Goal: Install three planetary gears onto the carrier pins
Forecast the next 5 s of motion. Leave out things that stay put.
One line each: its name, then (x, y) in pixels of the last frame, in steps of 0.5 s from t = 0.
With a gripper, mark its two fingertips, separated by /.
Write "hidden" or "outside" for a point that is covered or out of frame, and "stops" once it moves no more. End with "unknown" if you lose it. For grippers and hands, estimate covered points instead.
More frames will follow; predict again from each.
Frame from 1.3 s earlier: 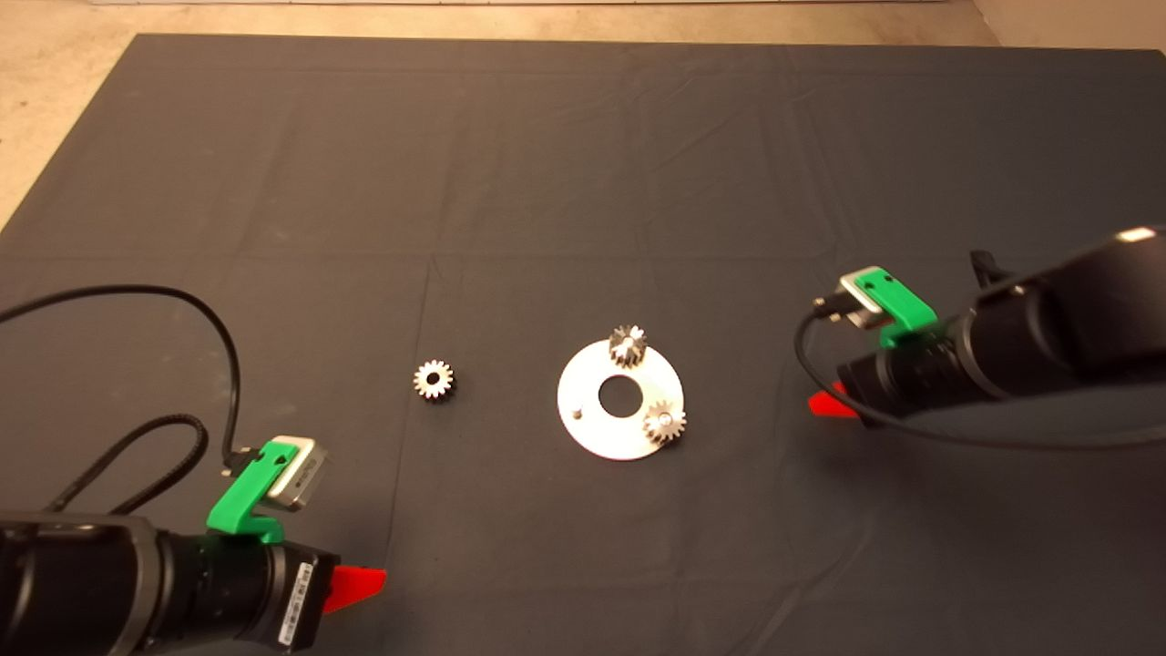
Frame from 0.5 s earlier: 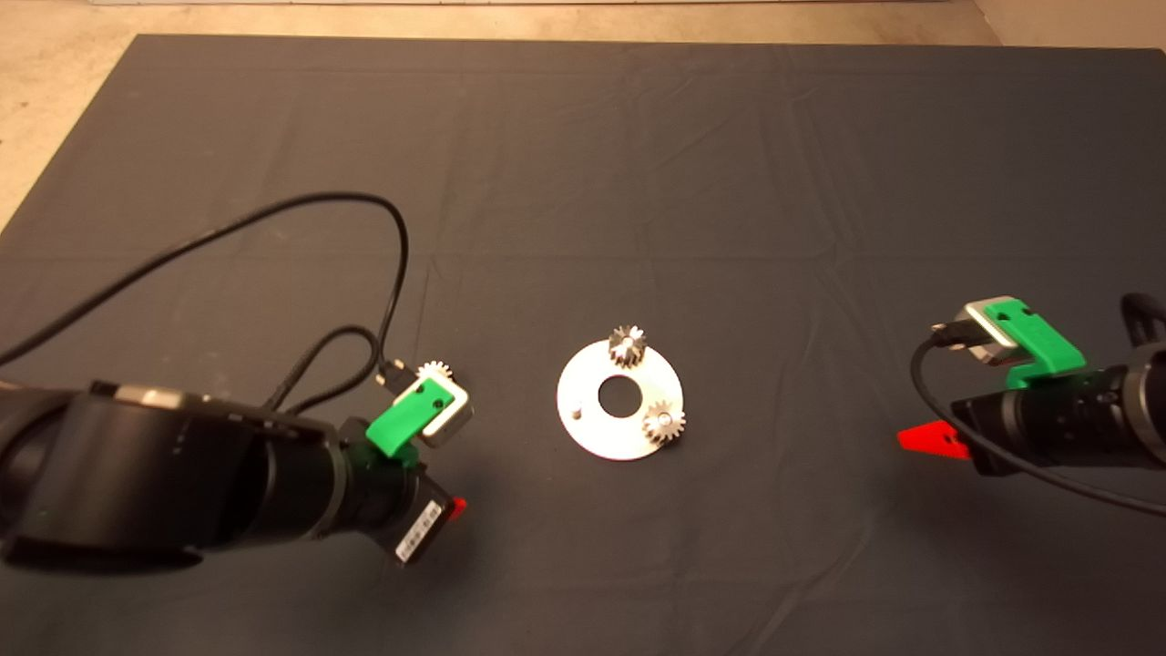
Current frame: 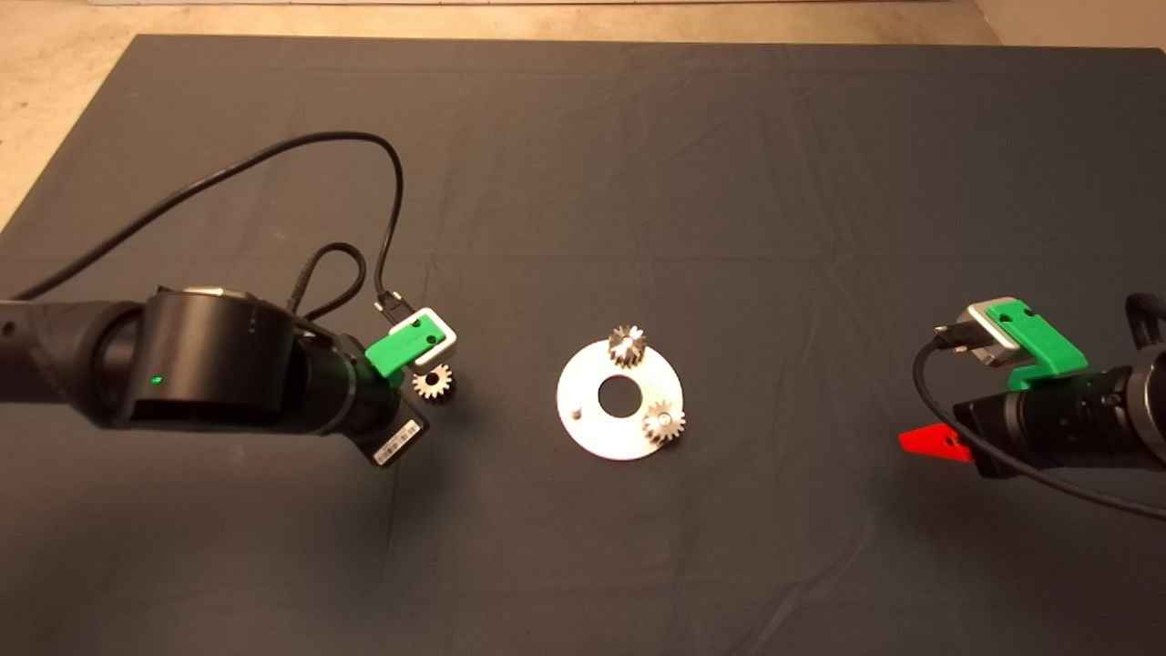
robot's left gripper: (392, 396)/(417, 422) (401, 366)/(424, 390) (414, 366)/(438, 389) (420, 381)/(444, 403) (413, 372)/(442, 399) (411, 368)/(440, 394) (417, 374)/(445, 400) (422, 372)/(451, 398) (424, 376)/(449, 400) (414, 380)/(434, 398) (417, 384)/(435, 400)

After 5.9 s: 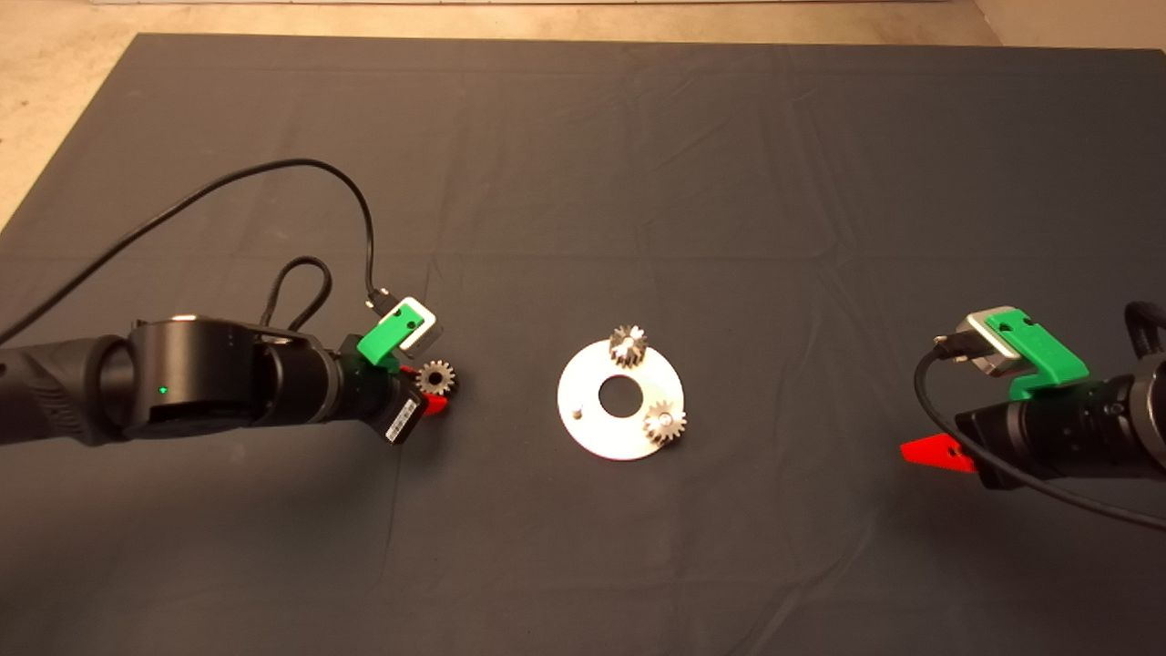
small silver gear: (437, 381) (442, 380) (448, 379) (457, 381) stops
robot's left gripper: (418, 382)/(438, 399) (423, 379)/(442, 397) (430, 376)/(447, 392) (438, 381)/(456, 398) (436, 379)/(457, 399) (438, 385)/(459, 405) (438, 384)/(459, 404) (447, 383)/(467, 404) stops

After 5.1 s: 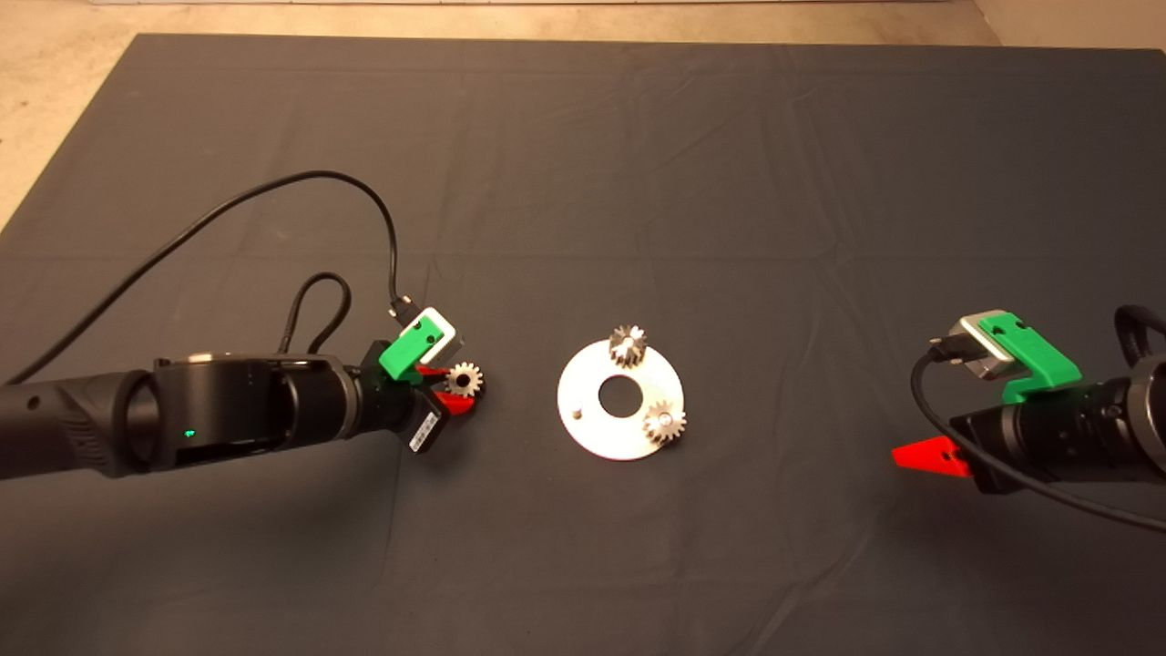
small silver gear: (465, 383) (465, 395) (474, 400) (496, 401) (539, 408) (551, 408) (559, 404) (566, 402) (571, 405) stops
robot's left gripper: (450, 384)/(462, 397) (450, 399)/(460, 410) (466, 417)/(476, 430) (486, 401)/(495, 416) (527, 407)/(536, 422) (537, 407)/(546, 422) (550, 398)/(559, 413) (554, 405)/(562, 420) (555, 405)/(564, 420) stops

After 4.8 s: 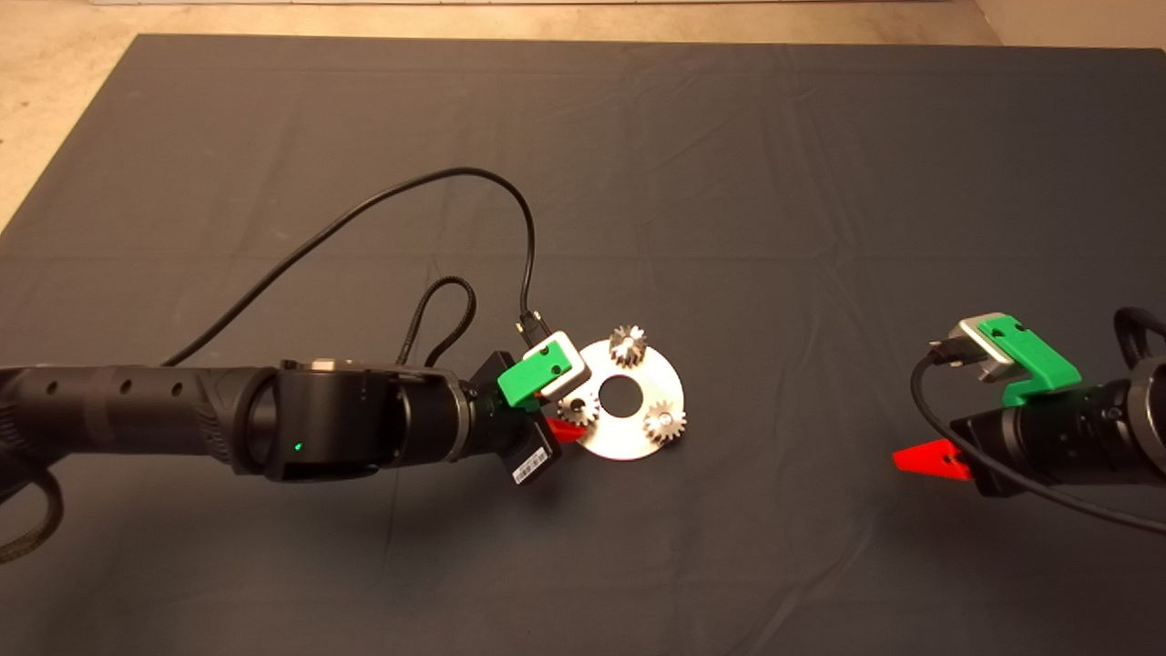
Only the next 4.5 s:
robot's left gripper: (563, 407)/(572, 421) (565, 404)/(573, 418) (556, 399)/(563, 414) (557, 398)/(565, 412) (559, 395)/(566, 409) (558, 394)/(565, 409) (557, 393)/(566, 411) (556, 392)/(567, 412) (545, 389)/(557, 412) (500, 388)/(515, 414)

